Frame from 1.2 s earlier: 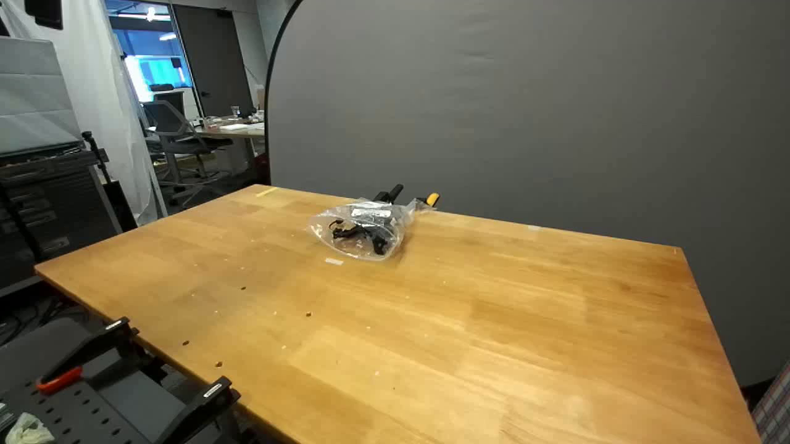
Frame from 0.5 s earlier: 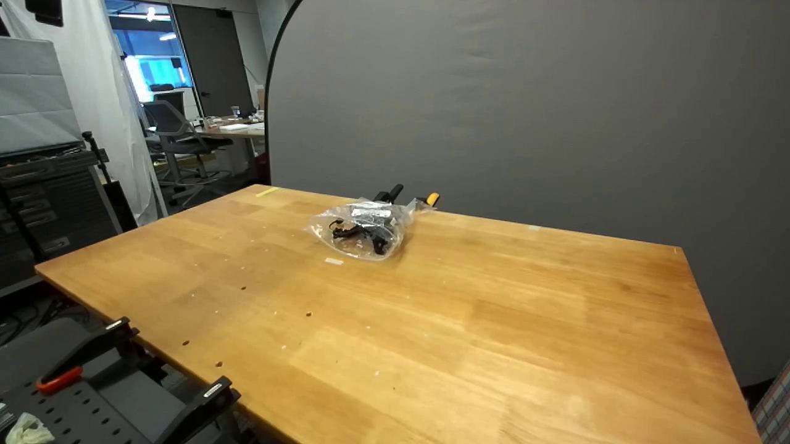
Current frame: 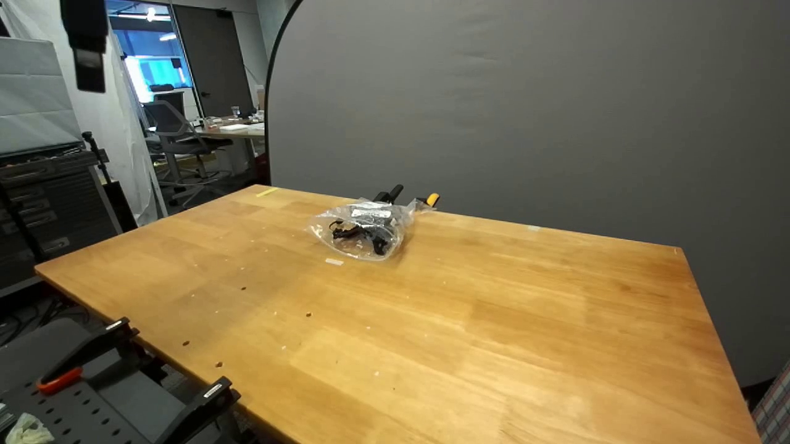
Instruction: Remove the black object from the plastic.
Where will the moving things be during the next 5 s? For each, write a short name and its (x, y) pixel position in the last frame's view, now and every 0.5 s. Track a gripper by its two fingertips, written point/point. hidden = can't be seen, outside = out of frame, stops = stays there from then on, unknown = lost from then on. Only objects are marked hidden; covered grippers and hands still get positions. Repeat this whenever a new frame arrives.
black cable with brackets: (365, 232) (365, 232) (365, 232) (365, 232) (365, 232) (367, 232) (368, 232) (366, 232) (362, 234) (336, 234) (303, 244)
gripper: (96, 89)/(95, 87) (175, 193)/(160, 183) (292, 232)/(268, 218) (356, 247)/(331, 230) (374, 241)/(352, 220) (378, 244)/(359, 219) (372, 243)/(364, 229) (369, 239)/(367, 235) (357, 243)/(355, 239) (315, 228)/(313, 226) (266, 188)/(266, 188)

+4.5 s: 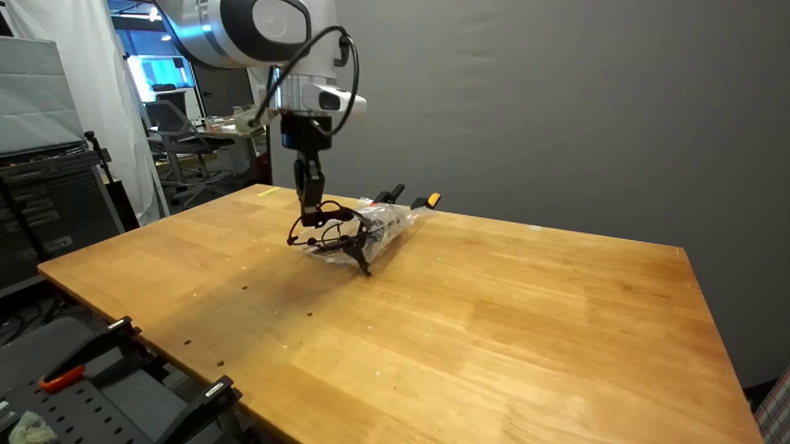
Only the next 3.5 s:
black cable with brackets: (334, 234) (301, 245) (264, 236) (243, 232) (236, 242) (248, 243) (256, 244) (258, 248)
gripper: (312, 227)/(310, 225) (263, 185)/(263, 185) (215, 136)/(215, 137) (182, 125)/(182, 125) (204, 193)/(203, 193) (245, 219)/(244, 217) (273, 201)/(268, 197) (304, 155)/(296, 152)

